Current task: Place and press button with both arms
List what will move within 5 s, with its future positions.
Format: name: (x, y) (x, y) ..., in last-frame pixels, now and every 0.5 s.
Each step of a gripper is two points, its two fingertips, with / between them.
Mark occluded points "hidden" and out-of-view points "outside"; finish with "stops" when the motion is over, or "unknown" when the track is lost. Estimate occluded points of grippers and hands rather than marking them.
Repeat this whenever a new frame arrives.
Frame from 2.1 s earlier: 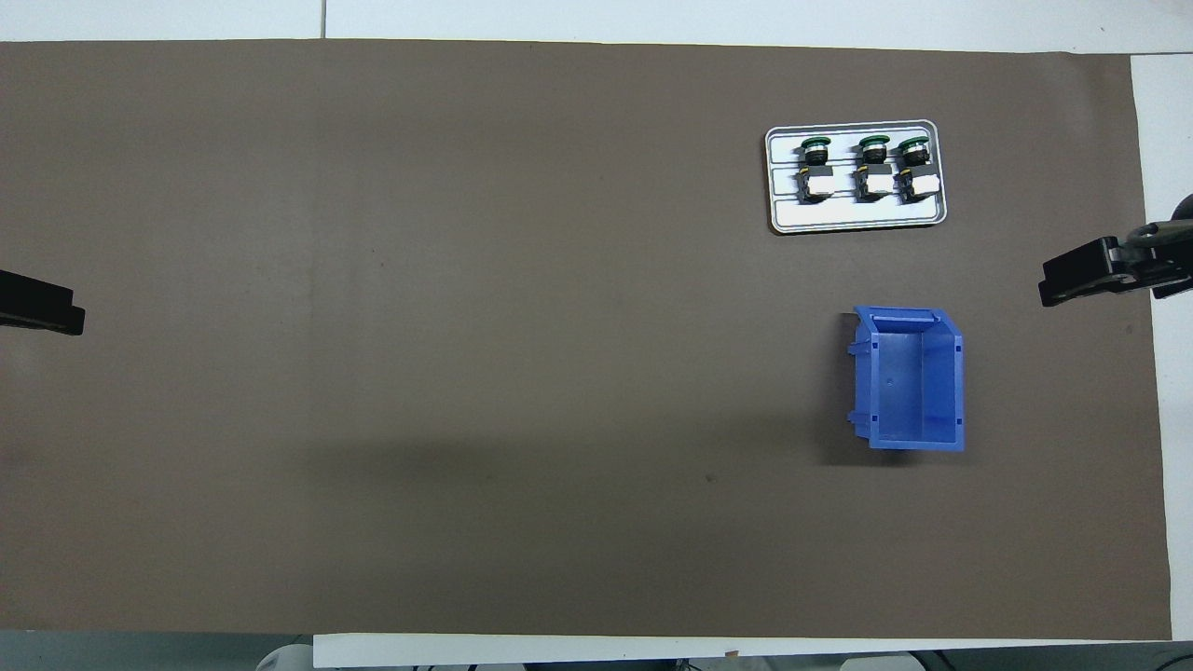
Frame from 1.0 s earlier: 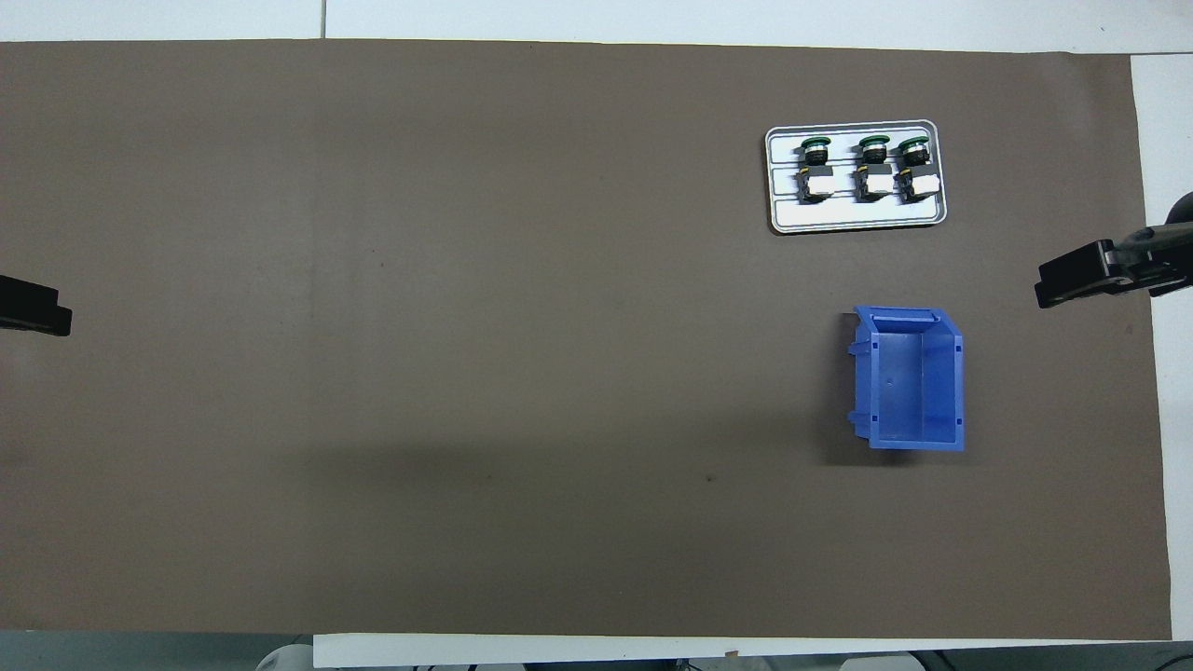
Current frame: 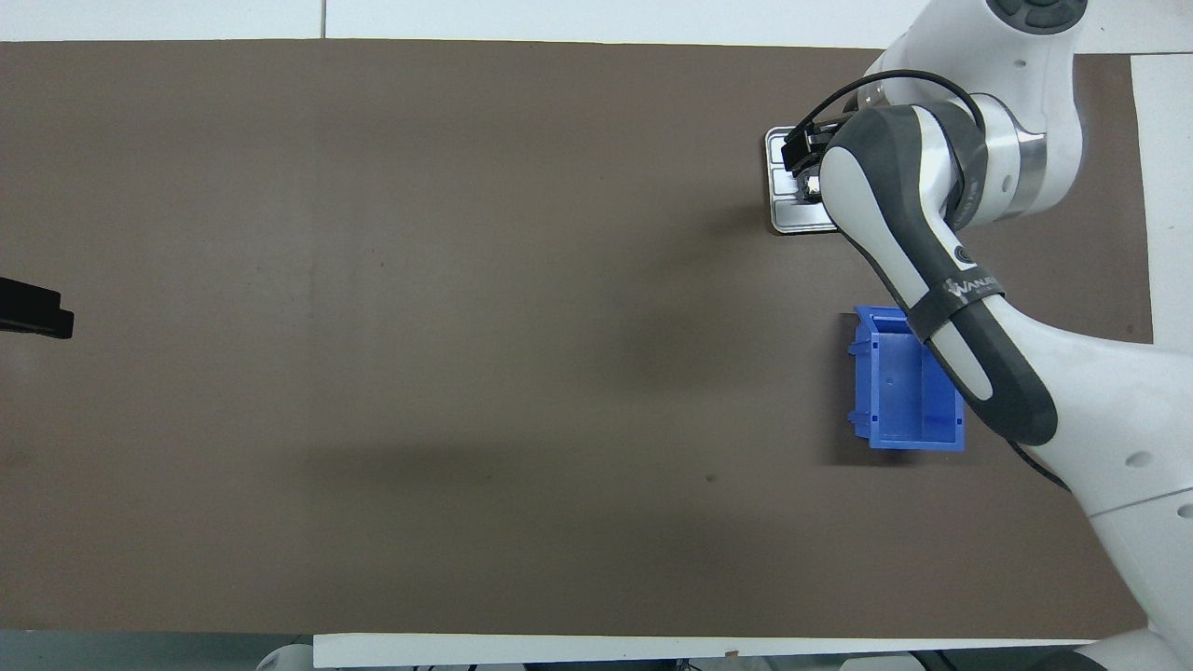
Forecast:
green push button: (816, 170) (816, 170) (816, 170) (816, 170) (816, 170) hidden hidden hidden hidden hidden (541, 332)
robot's right gripper: (868, 158)/(799, 171) (857, 147)/(796, 157) (845, 165)/(788, 174) (837, 180)/(789, 188) (839, 178)/(811, 182) (767, 213)/(736, 211) (633, 289)/(606, 274) (550, 332)/(537, 306) (534, 354)/(525, 328) (543, 332)/(526, 278) (713, 230)/(670, 164)

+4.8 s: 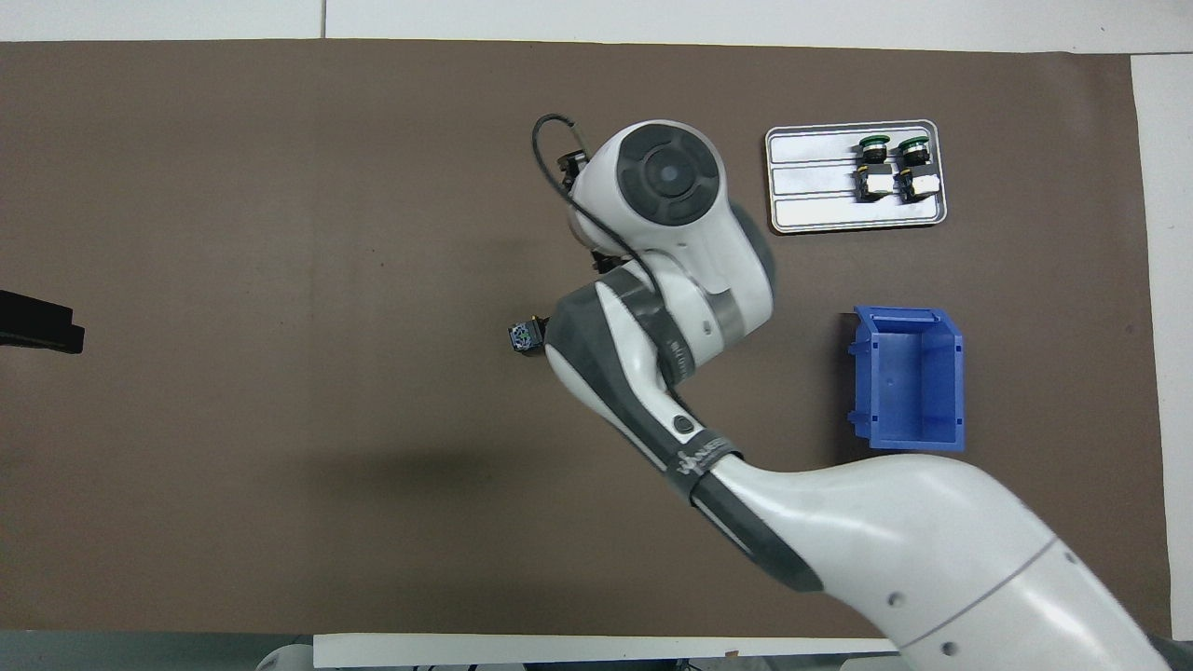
robot's left gripper: (66, 339)/outside (68, 336)/outside (80, 337)/outside (125, 336)/(14, 369) (173, 335)/(69, 380) (244, 317)/(161, 380) (340, 288)/(300, 365) (438, 283)/(423, 361) (500, 294)/(494, 366) (525, 297)/(534, 363) (529, 297)/(545, 359)
robot's right gripper: (602, 263)/(577, 195) (813, 238)/(748, 180) (1035, 250)/(938, 219) outside/(1102, 287) (1172, 309)/(1064, 308) (1158, 311)/(1051, 312) stops

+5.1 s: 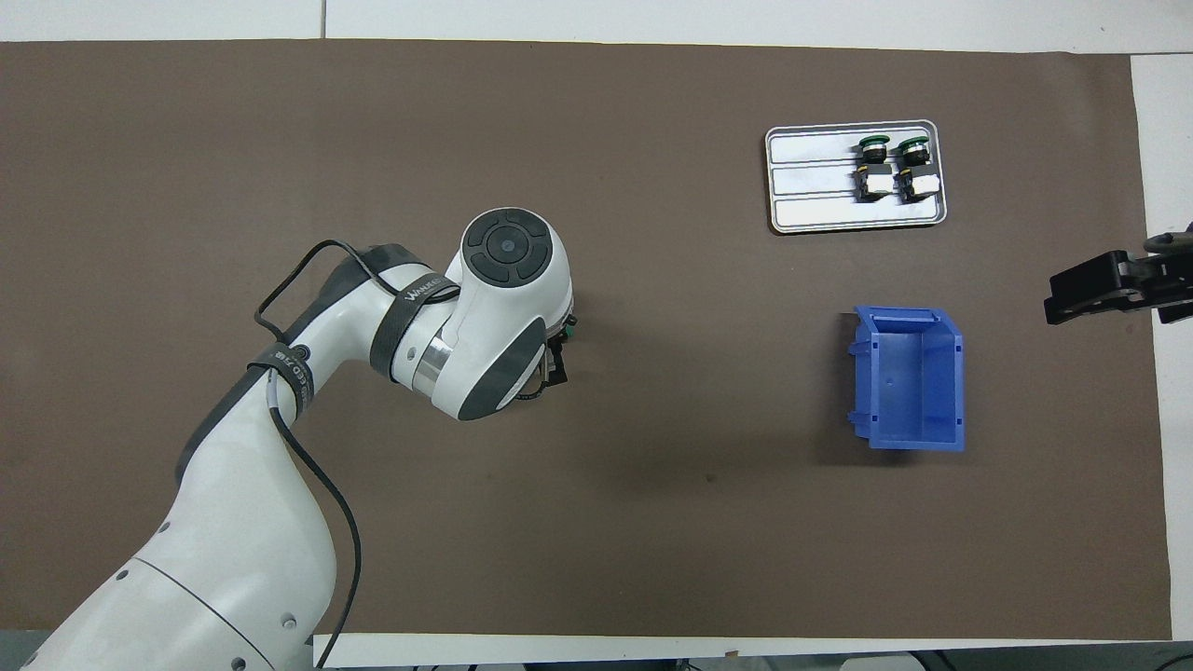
green push button: (541, 332) hidden hidden hidden hidden hidden (544, 295) (558, 269) (568, 261) (555, 268) (552, 282)
robot's left gripper: (533, 299)/(550, 360) (545, 301)/(561, 358) (547, 304)/(562, 356) (553, 318)/(560, 341) (554, 309)/(560, 331) (530, 285)/(534, 309) (549, 280)/(552, 305) (562, 252)/(567, 276) (572, 244)/(576, 269) (561, 253)/(566, 278) (552, 254)/(556, 279)

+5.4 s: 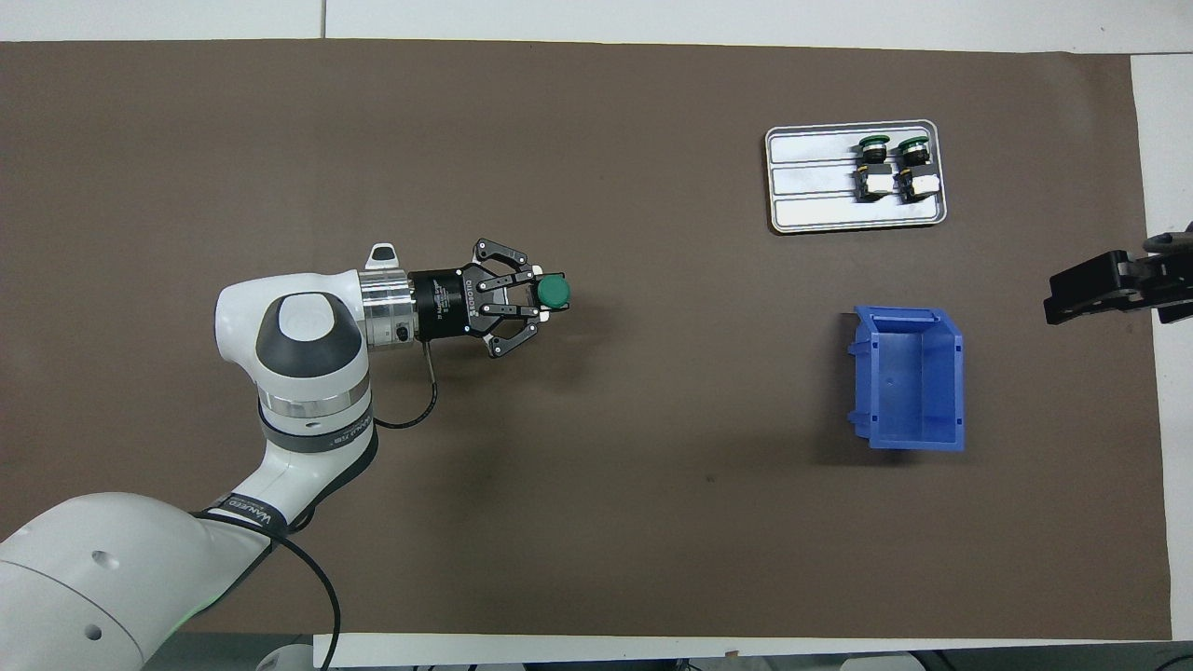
green push button: (552, 293) (552, 298) (552, 303) (556, 309) (566, 317) (572, 325) (566, 325) (562, 320) (553, 311) (544, 304) (544, 303)
robot's left gripper: (557, 274)/(561, 299) (557, 276)/(562, 300) (557, 287)/(562, 311) (559, 289)/(565, 313) (573, 298)/(579, 322) (578, 306)/(583, 329) (575, 304)/(581, 332) (571, 300)/(581, 341) (557, 286)/(574, 350) (560, 286)/(577, 351) (557, 275)/(576, 340)

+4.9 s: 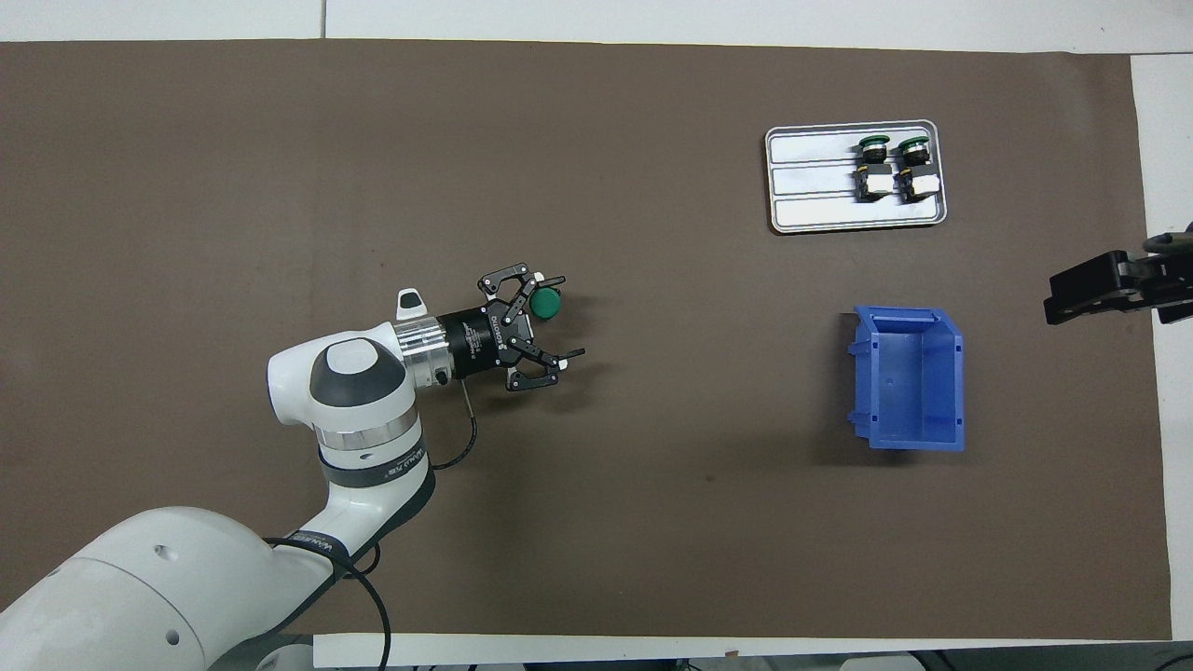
robot's left gripper: (558, 277)/(577, 342) (551, 261)/(572, 326) (547, 253)/(572, 320) (540, 246)/(559, 317) (507, 233)/(517, 308) (429, 241)/(419, 314) (374, 263)/(342, 329) (322, 263)/(275, 325) (303, 257)/(252, 318) (284, 243)/(222, 297) (275, 243)/(201, 286)

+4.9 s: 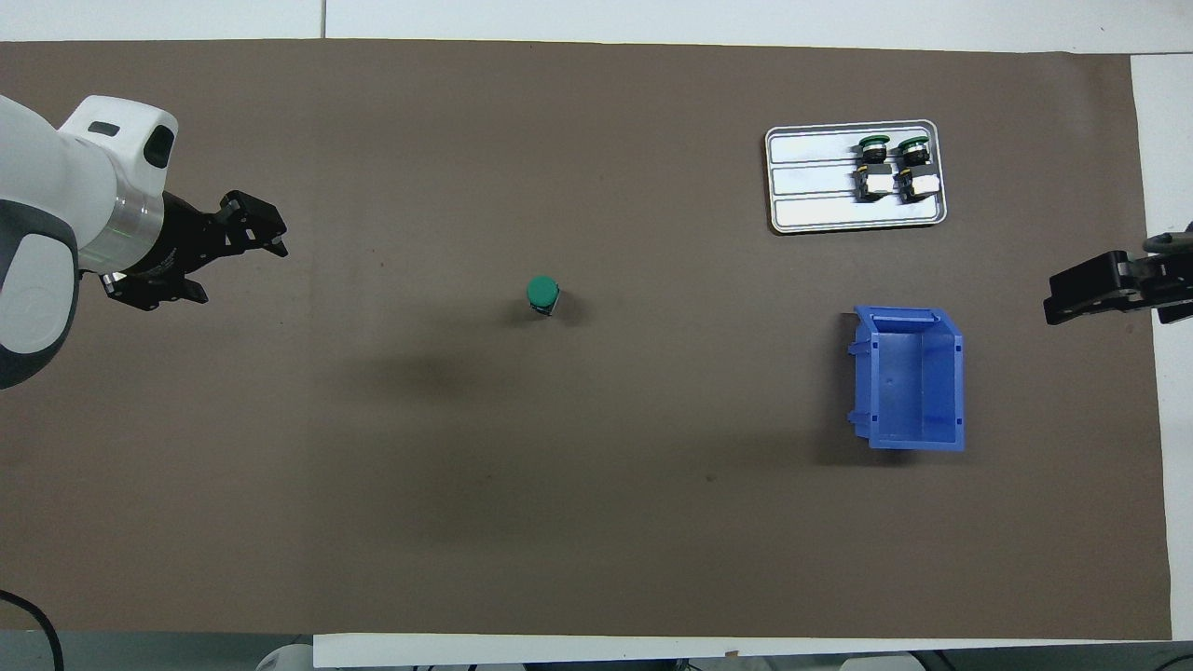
robot's left gripper: (274, 247)/(201, 290) (309, 242)/(233, 280) (389, 259)/(314, 288) (446, 286)/(426, 293) (516, 283)/(508, 286) (535, 272)/(532, 273) (545, 277)/(541, 278) (548, 288)/(544, 290) (547, 287)/(544, 288) (555, 265)/(525, 277) (472, 233)/(398, 264)

